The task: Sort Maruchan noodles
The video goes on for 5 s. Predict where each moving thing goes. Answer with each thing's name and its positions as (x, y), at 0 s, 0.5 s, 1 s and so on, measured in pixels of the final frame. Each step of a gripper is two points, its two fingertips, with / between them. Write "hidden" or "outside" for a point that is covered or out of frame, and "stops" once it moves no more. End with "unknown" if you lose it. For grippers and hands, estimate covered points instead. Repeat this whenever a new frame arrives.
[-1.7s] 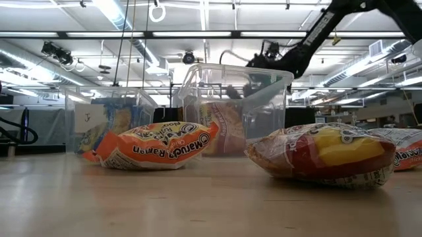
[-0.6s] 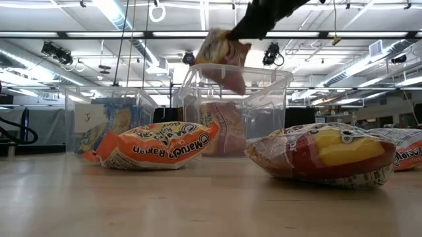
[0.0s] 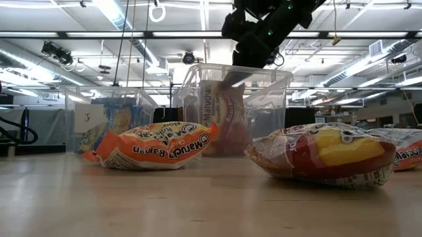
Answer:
dark red and yellow ramen packet: (225, 115) (227, 124) (229, 130) stops
dark red and yellow ramen packet: (324, 155) (324, 155) (324, 155) (324, 155) (324, 155) (320, 155) (300, 153) (293, 152) (284, 149) (261, 55) (239, 58)
robot's right gripper: (221, 86)/(221, 86) (226, 99)/(226, 99) (218, 41)/(219, 47) outside (390, 68)/(287, 69) outside/(327, 114) (347, 175)/(299, 129) (313, 171)/(279, 133) (293, 155)/(280, 139) outside (225, 10)/(225, 11)

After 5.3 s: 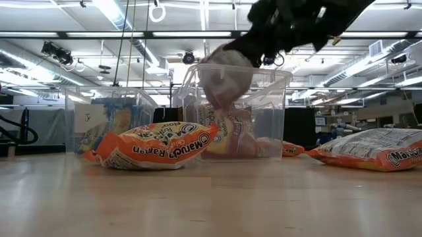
dark red and yellow ramen packet: (226, 78) (231, 116) (237, 121) (237, 122) (239, 124) (247, 128) (247, 128) (240, 129) (229, 130) stops
clear plastic bin: (235, 111) (235, 111) (240, 112) (240, 112) (240, 112) (240, 112) (240, 112) (234, 112) (225, 111) stops
robot's right gripper: (225, 45)/(225, 46) (230, 72)/(226, 80) (229, 73)/(228, 80) (230, 107)/(229, 110) (227, 105)/(227, 106) (226, 91)/(226, 94) (271, 64)/(276, 69) (289, 89)/(296, 99) (293, 100)/(305, 106) (294, 133)/(306, 141) (288, 146)/(298, 154)

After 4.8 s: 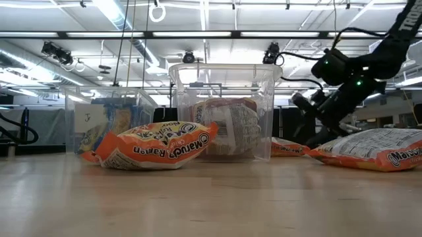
orange ramen packet: (280, 147) (278, 147) (276, 146) (284, 135) (324, 87) (365, 39) hidden hidden hidden hidden (415, 102)
orange ramen packet: (375, 149) (375, 149) (375, 149) (375, 149) (375, 149) (375, 149) (375, 149) (375, 149) (375, 149) (370, 149) (363, 149)
clear plastic bin: hidden hidden hidden hidden hidden hidden hidden hidden (418, 92) (414, 94) (408, 98)
robot's right gripper: (293, 138)/(303, 146) (281, 140)/(289, 149) (286, 146)/(290, 150) (281, 125)/(281, 126) (282, 60)/(282, 60) outside outside outside outside outside outside

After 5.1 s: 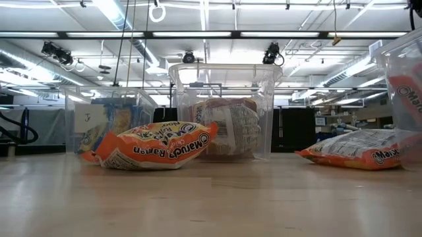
orange ramen packet: (361, 149) (361, 149) (361, 149) (361, 149) (361, 149) (360, 148) (354, 141) (346, 132) (352, 96) (368, 42) (397, 7)
robot's right gripper: outside outside outside (388, 38)/(390, 42) (338, 104)/(349, 105) (354, 145)/(366, 146) (357, 157)/(369, 156) (343, 132)/(344, 132) (324, 70)/(324, 70) (328, 13)/(328, 13) outside

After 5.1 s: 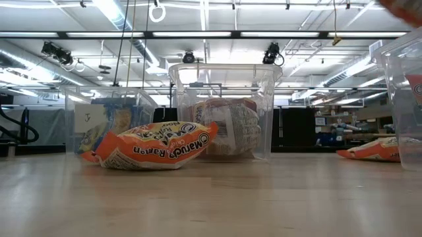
robot's right gripper: outside outside outside outside outside outside outside outside/(420, 40) (353, 57)/(364, 59) (373, 110)/(380, 112) (349, 130)/(353, 132)

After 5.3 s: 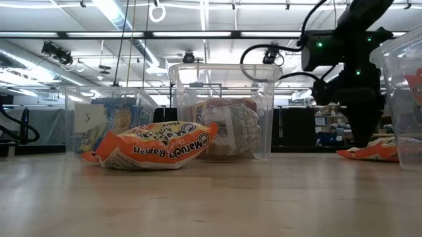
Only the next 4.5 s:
orange ramen packet: (384, 150) (383, 149) (381, 148) (352, 90) (323, 31) hidden hidden hidden hidden hidden
robot's right gripper: (358, 148)/(362, 148) (359, 162)/(362, 158) (355, 154)/(355, 154) (331, 104)/(331, 104) (300, 25)/(300, 25) outside outside outside outside outside

